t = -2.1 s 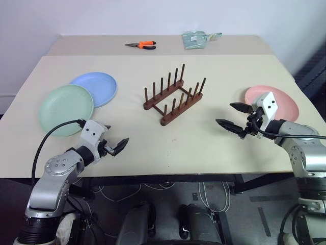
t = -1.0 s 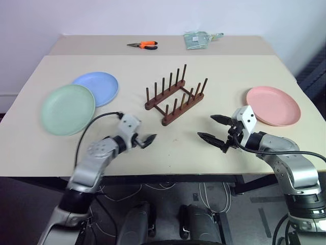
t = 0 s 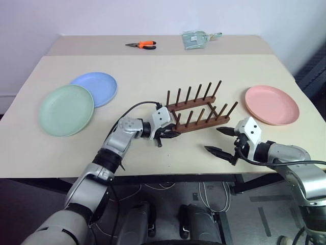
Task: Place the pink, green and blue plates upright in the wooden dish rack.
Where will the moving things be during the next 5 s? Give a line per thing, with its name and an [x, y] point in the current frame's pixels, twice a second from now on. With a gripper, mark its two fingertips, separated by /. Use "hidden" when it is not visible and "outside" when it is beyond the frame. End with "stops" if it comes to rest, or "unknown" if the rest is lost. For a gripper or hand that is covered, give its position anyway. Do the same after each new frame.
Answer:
wooden dish rack: [199, 109] [197, 110] [197, 107] [193, 99] [192, 95] stops
pink plate: [271, 105] [271, 105] [271, 105] [270, 105] [267, 104] [274, 101] [243, 34] [230, 57] [227, 70] [224, 77] [224, 77]
left gripper: [175, 124]/[181, 134] [161, 126]/[166, 140] [176, 130]/[183, 141] [174, 122]/[180, 131] [175, 124]/[180, 133] [175, 126]/[180, 134] [165, 118]/[171, 126] [164, 118]/[171, 125] [121, 113]/[128, 123] [48, 105]/[56, 121] [59, 127]/[62, 133]
right gripper: [216, 129]/[204, 146] [225, 131]/[215, 143] [220, 122]/[216, 126] [233, 115]/[226, 120] [261, 113]/[250, 121] [260, 108]/[256, 112] [246, 36]/[244, 39] [234, 51]/[233, 54] [212, 71]/[210, 80] [177, 96]/[174, 116] [158, 120]/[156, 149]

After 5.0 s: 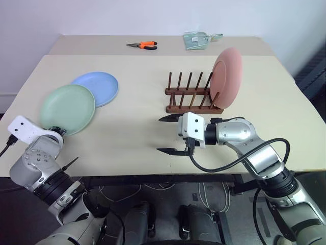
green plate: [68, 110] [87, 83] [161, 65] [174, 48] [190, 26] [196, 54] [197, 68] [197, 75] stops
blue plate: [92, 90] hidden [87, 91] [87, 91] [87, 91] [87, 91] [87, 91] [88, 90] [107, 80] [137, 65] [148, 63]
left gripper: [59, 127]/[62, 133] [58, 92]/[61, 97] [128, 63]/[129, 68] [119, 80]/[127, 86] [106, 100]/[124, 106] [140, 119]/[152, 128] [124, 109]/[141, 116] [97, 100]/[106, 106] [95, 88]/[97, 94] [112, 73]/[113, 77] [119, 70]/[121, 74]
right gripper: [158, 120]/[156, 149] [161, 100]/[157, 130] [150, 89]/[151, 116] [167, 62]/[166, 74] [185, 27]/[182, 29] [194, 44]/[192, 46] [204, 37]/[190, 48] [194, 39]/[176, 63] [171, 59]/[161, 88] [151, 83]/[149, 110] [151, 91]/[153, 107]

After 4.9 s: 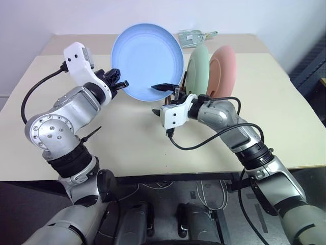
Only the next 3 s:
blue plate: [147, 62] [152, 63] [160, 62] [168, 60] [173, 73] [175, 76] [175, 76]
left gripper: [119, 69]/[120, 74] [119, 74]/[122, 79] [115, 87]/[123, 91] [112, 99]/[124, 103] [111, 106]/[124, 110] [108, 112]/[122, 117] [110, 124]/[123, 131]
right gripper: [150, 87]/[151, 110] [155, 91]/[157, 97] [161, 73]/[162, 77] [167, 55]/[166, 58] [174, 52]/[170, 56] [209, 61]/[194, 83] [249, 102]/[234, 115]

